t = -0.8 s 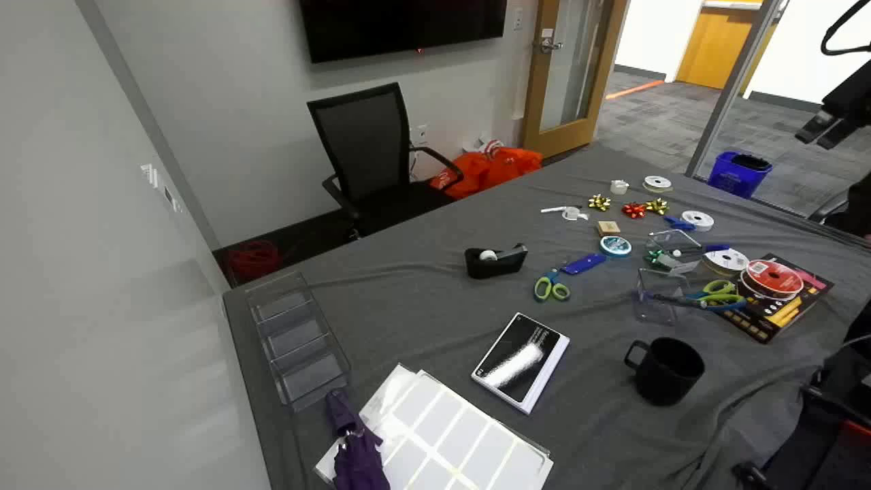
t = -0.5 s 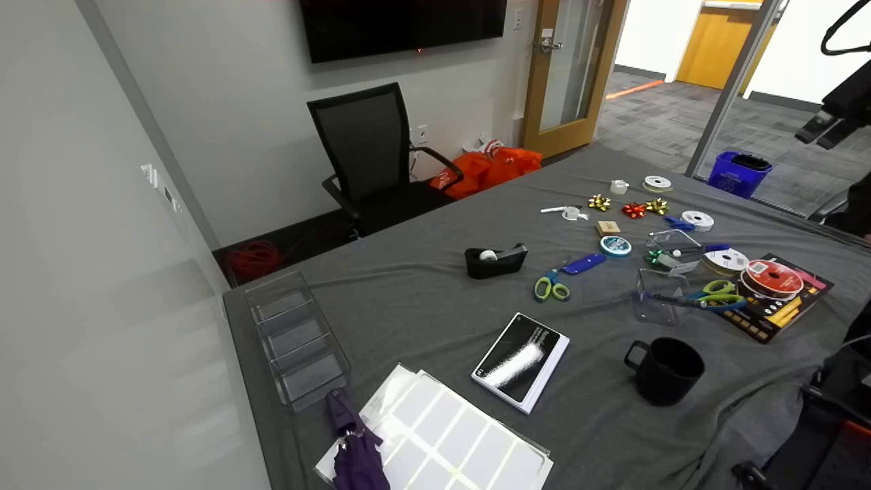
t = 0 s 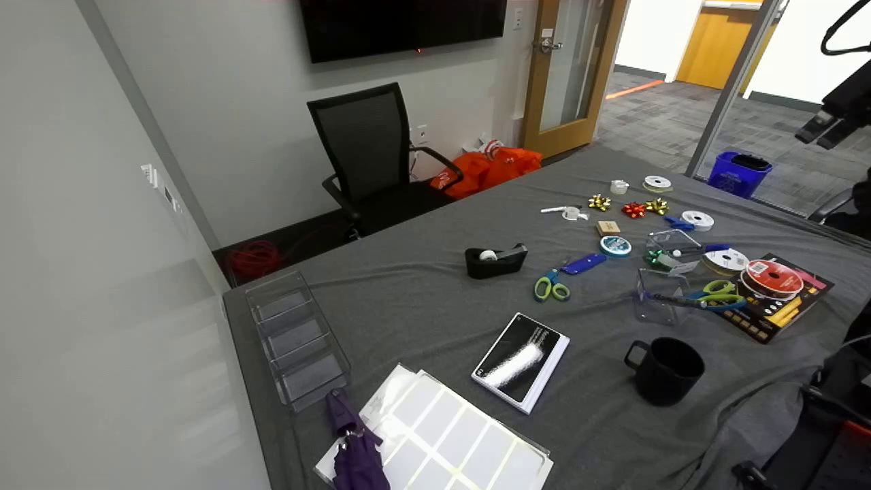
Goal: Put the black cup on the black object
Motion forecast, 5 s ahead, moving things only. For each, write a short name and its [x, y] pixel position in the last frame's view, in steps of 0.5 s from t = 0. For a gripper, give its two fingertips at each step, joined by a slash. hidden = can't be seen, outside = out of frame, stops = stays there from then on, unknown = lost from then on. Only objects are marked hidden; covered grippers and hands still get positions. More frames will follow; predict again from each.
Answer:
gripper: [824, 142]/[805, 138] [824, 142]/[805, 138] [819, 158]/[796, 172] [784, 194]/[758, 220] [771, 208]/[745, 233] [758, 231]/[733, 255] [712, 292]/[684, 310] [681, 318]/[654, 337] [656, 322]/[632, 344] [651, 334]/[628, 357] [653, 339]/[631, 363]

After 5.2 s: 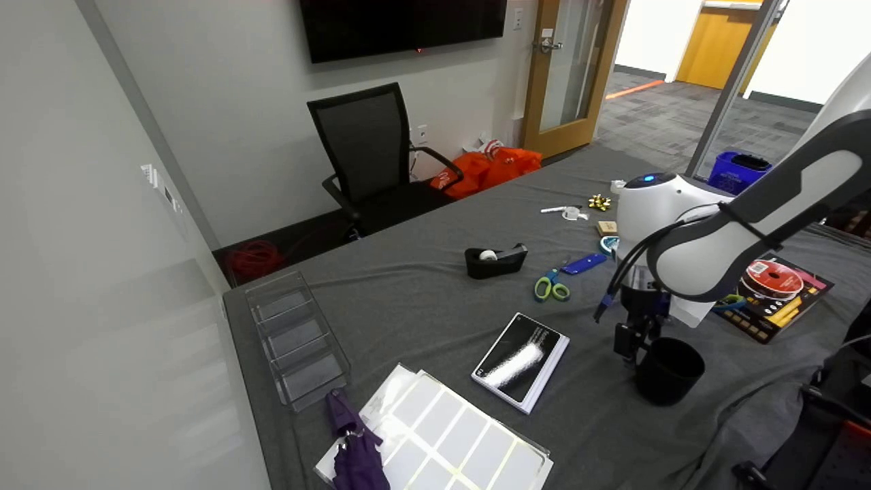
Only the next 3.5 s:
black cup: [667, 370] [670, 367] [672, 365] [662, 360] [623, 333] [583, 316] [550, 321] [541, 327]
gripper: [651, 340]/[630, 364] [642, 347]/[629, 363] [636, 355]/[632, 360] [631, 352]/[626, 356] [599, 320]/[592, 322] [574, 304]/[565, 303] [552, 315]/[544, 313] [547, 322]/[538, 319]

